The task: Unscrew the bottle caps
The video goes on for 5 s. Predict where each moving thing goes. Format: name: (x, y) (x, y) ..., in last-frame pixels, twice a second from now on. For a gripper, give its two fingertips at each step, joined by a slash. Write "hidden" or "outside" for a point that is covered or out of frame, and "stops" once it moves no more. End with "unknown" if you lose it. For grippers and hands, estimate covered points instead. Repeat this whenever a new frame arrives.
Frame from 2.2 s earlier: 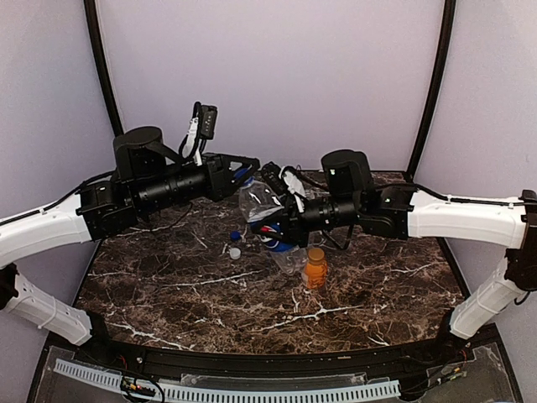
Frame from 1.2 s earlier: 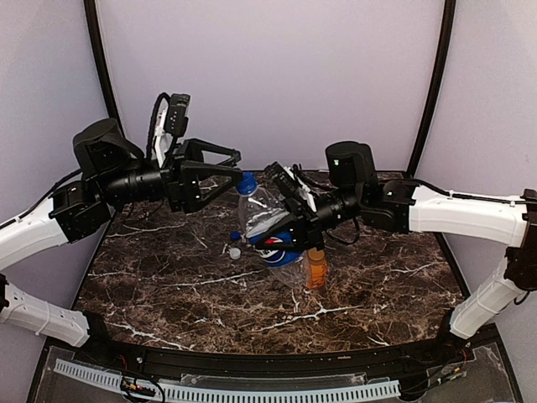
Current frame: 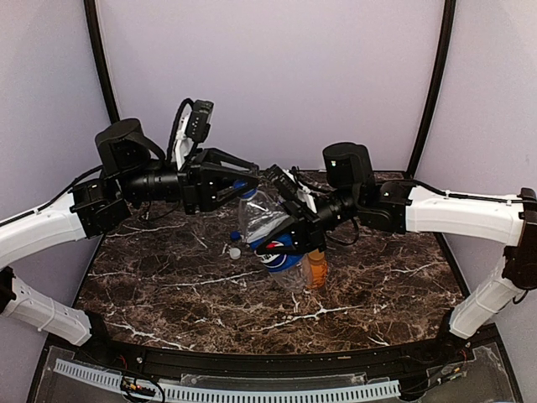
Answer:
clear Pepsi bottle: (271, 240) (269, 228) (271, 225) (270, 230) (269, 241) (269, 243) (269, 243) (268, 237) (267, 223) (270, 222) (268, 236)
blue bottle cap: (244, 186) (243, 175) (243, 172) (245, 178) (242, 187) (241, 188) (241, 188) (239, 183) (238, 171) (244, 171) (242, 183)
robot's left gripper: (258, 169)/(257, 180) (253, 162)/(256, 167) (245, 160)/(253, 160) (227, 146)/(236, 154) (250, 164)/(246, 178) (260, 172)/(255, 179) (260, 173)/(255, 181) (254, 166)/(253, 172) (239, 158)/(247, 158) (224, 142)/(235, 147) (245, 159)/(241, 173)
robot's right gripper: (257, 250)/(253, 243) (252, 238)/(251, 231) (253, 225)/(257, 219) (255, 239)/(253, 232) (255, 252)/(251, 246) (256, 253)/(251, 247) (256, 253)/(251, 247) (251, 244)/(248, 238) (249, 224)/(252, 218) (254, 225)/(255, 218) (255, 247)/(251, 240)

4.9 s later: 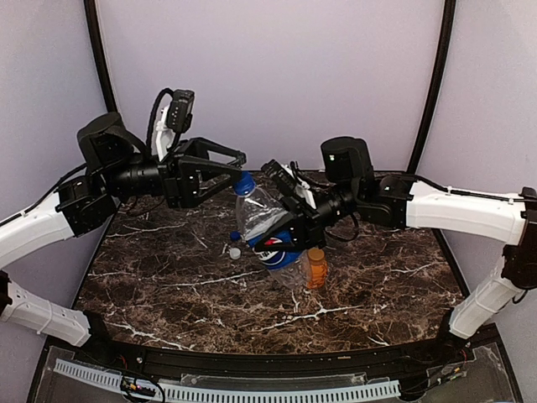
clear Pepsi bottle: (268, 236) (267, 240) (266, 229) (265, 216) (264, 225) (265, 237) (265, 239) (265, 231) (266, 214) (268, 215) (266, 230)
blue bottle cap: (243, 182) (239, 186) (238, 175) (238, 164) (237, 175) (237, 185) (237, 186) (237, 179) (240, 162) (244, 164) (241, 176)
robot's left gripper: (244, 157)/(240, 172) (253, 174)/(250, 182) (246, 154)/(249, 157) (238, 154)/(246, 153) (222, 139)/(231, 147) (249, 164)/(244, 178) (250, 170)/(245, 179) (248, 162)/(246, 169) (240, 153)/(248, 152) (224, 137)/(238, 140) (251, 158)/(246, 172)
robot's right gripper: (255, 246)/(251, 240) (255, 250)/(250, 244) (248, 225)/(248, 218) (248, 212)/(253, 206) (248, 235)/(247, 227) (252, 250)/(247, 244) (253, 251)/(247, 245) (248, 238)/(245, 231) (251, 213)/(255, 207) (251, 213)/(253, 207) (250, 241)/(246, 235)

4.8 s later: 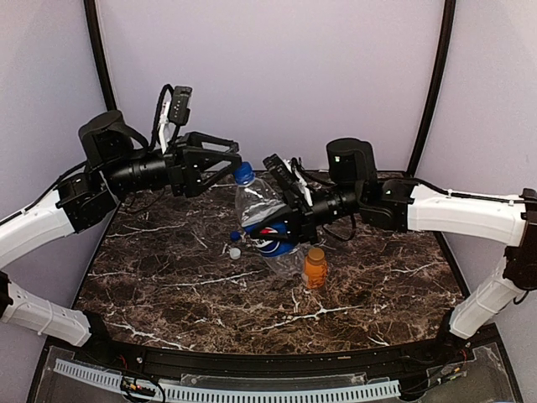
clear Pepsi bottle: (267, 225) (265, 235) (262, 220) (263, 216) (264, 221) (267, 236) (264, 224) (262, 213) (261, 213) (263, 222) (264, 232)
blue bottle cap: (243, 172) (238, 180) (236, 164) (236, 163) (236, 172) (242, 182) (239, 170) (236, 158) (236, 158) (239, 167) (240, 176)
robot's left gripper: (237, 146)/(240, 159) (255, 168)/(250, 176) (251, 155)/(250, 160) (240, 146)/(248, 146) (235, 142)/(243, 149) (253, 163)/(245, 176) (253, 169)/(248, 175) (246, 146)/(250, 148) (239, 144)/(248, 145) (240, 145)/(246, 155) (250, 163)/(242, 174)
robot's right gripper: (251, 233)/(249, 226) (251, 244)/(246, 238) (245, 228)/(244, 221) (246, 206)/(250, 200) (247, 230)/(247, 223) (253, 246)/(248, 239) (250, 246)/(246, 240) (244, 213)/(246, 207) (242, 210)/(246, 203) (246, 225)/(246, 219) (249, 243)/(245, 237)

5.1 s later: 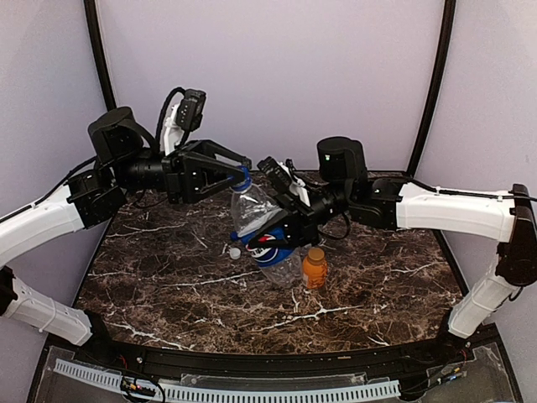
clear Pepsi bottle: (263, 234) (263, 227) (266, 200) (278, 204) (297, 190) (296, 193) (295, 196) (294, 199) (288, 209) (275, 227) (269, 229)
blue bottle cap: (239, 178) (237, 171) (226, 146) (209, 159) (206, 226) (213, 250) (214, 256) stops
robot's left gripper: (250, 165)/(243, 175) (249, 158)/(246, 164) (232, 137)/(239, 137) (205, 146)/(213, 146) (203, 223)/(212, 224) (212, 241)/(220, 242) (213, 245)/(221, 246) (207, 242)/(221, 243) (202, 212)/(221, 215) (212, 152)/(216, 159) (251, 179)/(256, 188)
robot's right gripper: (249, 243)/(245, 237) (245, 234)/(242, 227) (246, 197)/(250, 192) (267, 199)/(270, 194) (278, 186)/(281, 182) (279, 189)/(281, 184) (277, 194)/(280, 190) (277, 196)/(279, 191) (276, 201)/(278, 196) (261, 231)/(261, 226) (250, 235)/(250, 229)

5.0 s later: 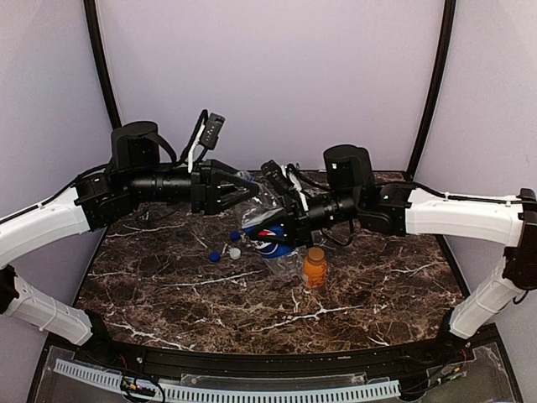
clear Pepsi bottle: (269, 228) (262, 231) (257, 224) (256, 201) (262, 199) (264, 202) (267, 205) (272, 207) stops
robot's left gripper: (252, 180)/(256, 189) (253, 181)/(255, 186) (231, 172)/(238, 177) (240, 160)/(250, 164) (262, 170)/(270, 174) (261, 169)/(274, 176) (261, 169)/(277, 178) (265, 171)/(282, 181) (269, 173)/(284, 183) (269, 172)/(286, 183) (254, 143)/(276, 155)
robot's right gripper: (250, 236)/(249, 230) (249, 241)/(249, 231) (261, 241)/(265, 212) (276, 215)/(294, 193) (300, 229)/(322, 212) (301, 240)/(323, 222) (300, 249)/(322, 232) (301, 253)/(322, 237) (301, 254)/(323, 237) (301, 255)/(322, 238) (304, 261)/(323, 247)

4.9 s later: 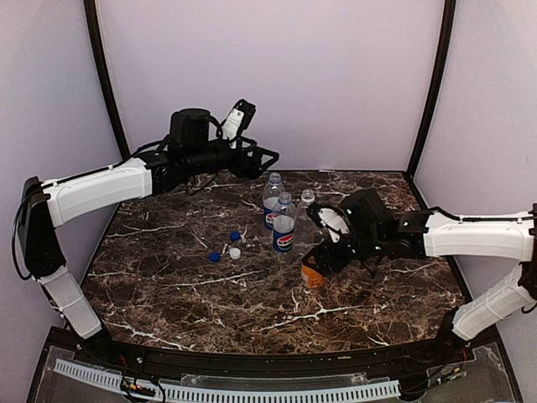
small orange bottle: (314, 269) (312, 269) (300, 266) (268, 235) (254, 224) (252, 227) (253, 223) stops
robot's left gripper: (256, 146)/(278, 158) (227, 134)/(250, 144) (214, 153)/(234, 164) (234, 204)/(243, 227) (248, 223)/(256, 248) (252, 229)/(258, 247) (253, 221)/(260, 237) stops
robot's right gripper: (304, 260)/(323, 245) (307, 261)/(317, 253) (301, 260)/(308, 252) (277, 214)/(281, 204) (262, 211)/(264, 202) (259, 213)/(262, 204) (251, 200)/(259, 189) (249, 192)/(256, 184) (251, 185)/(257, 177) (250, 186)/(256, 178) (250, 188)/(254, 183)

